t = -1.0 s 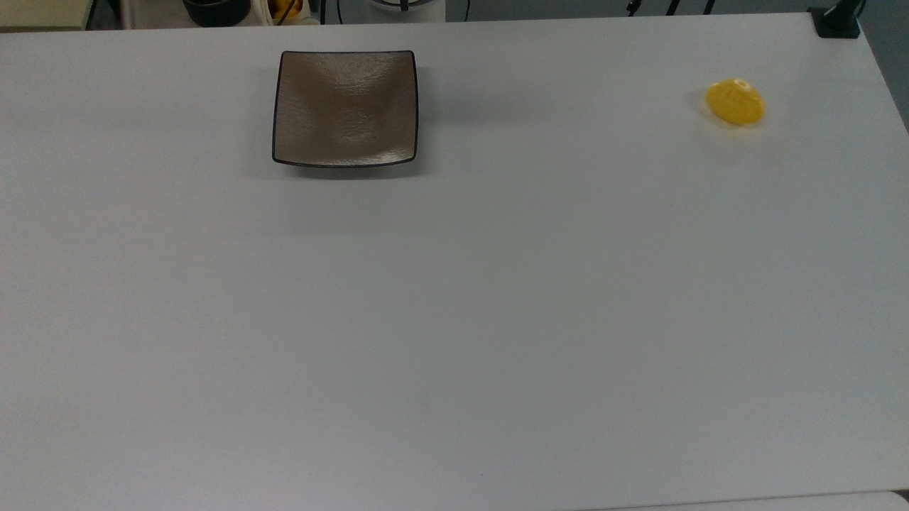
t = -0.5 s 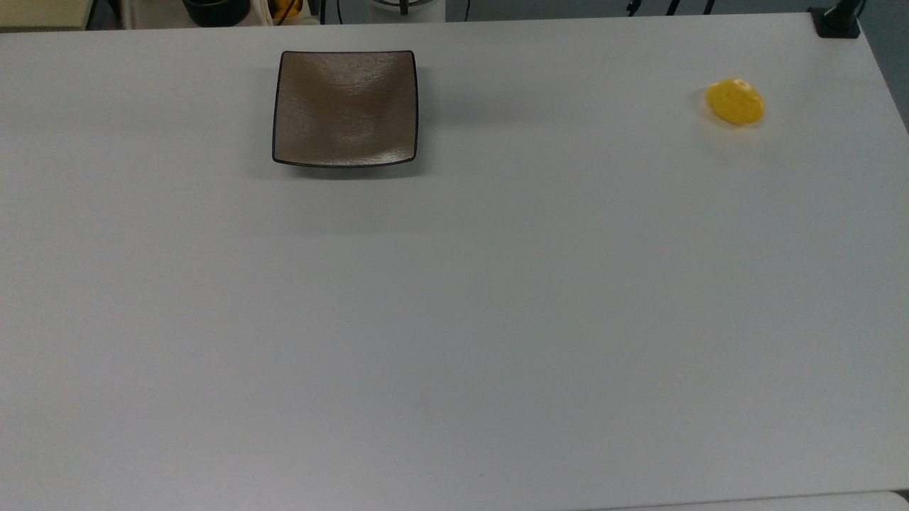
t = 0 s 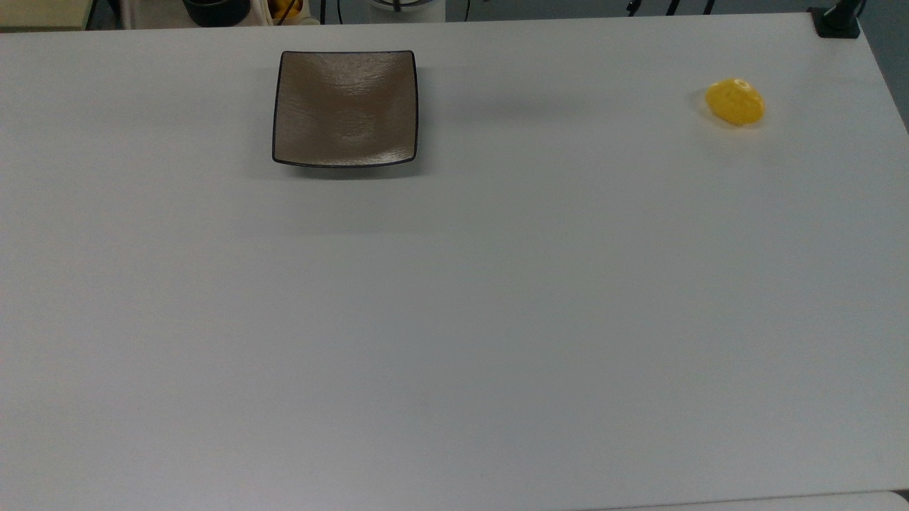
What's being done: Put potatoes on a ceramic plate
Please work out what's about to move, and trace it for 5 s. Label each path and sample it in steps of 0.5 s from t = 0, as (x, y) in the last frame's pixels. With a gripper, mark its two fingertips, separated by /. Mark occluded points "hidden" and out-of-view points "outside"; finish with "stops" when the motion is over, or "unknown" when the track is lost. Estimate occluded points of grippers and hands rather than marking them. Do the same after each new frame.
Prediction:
yellow potato: (736, 102) (736, 102) (736, 102) (736, 102) (736, 102) (736, 102) (736, 102) (736, 103) (737, 105) (713, 93) (621, 49)
black two-finger gripper: (311, 3)/(396, 10) outside outside outside outside (710, 82)/(757, 50) (707, 105)/(751, 76) (708, 117)/(748, 87) (709, 119)/(749, 89) (680, 105)/(727, 76) (586, 56)/(643, 35)

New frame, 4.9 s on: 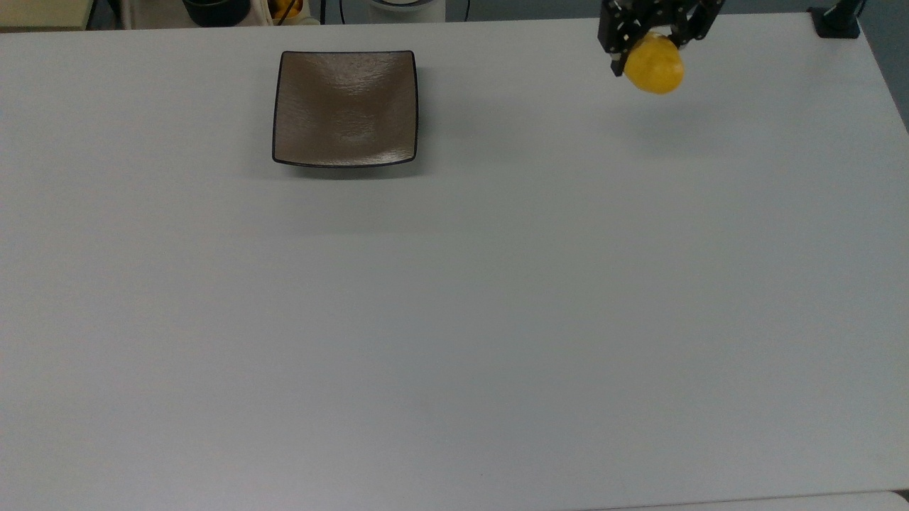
yellow potato: (653, 64) (531, 7) (391, 21) (343, 50) (347, 99) (344, 113) (344, 102) stops
black two-finger gripper: (618, 72)/(673, 47) (497, 10)/(556, 2) (360, 23)/(421, 13) (317, 46)/(371, 43) (324, 94)/(371, 95) (321, 106)/(369, 107) (304, 105)/(369, 110) (280, 41)/(359, 49) (306, 7)/(393, 13) outside outside

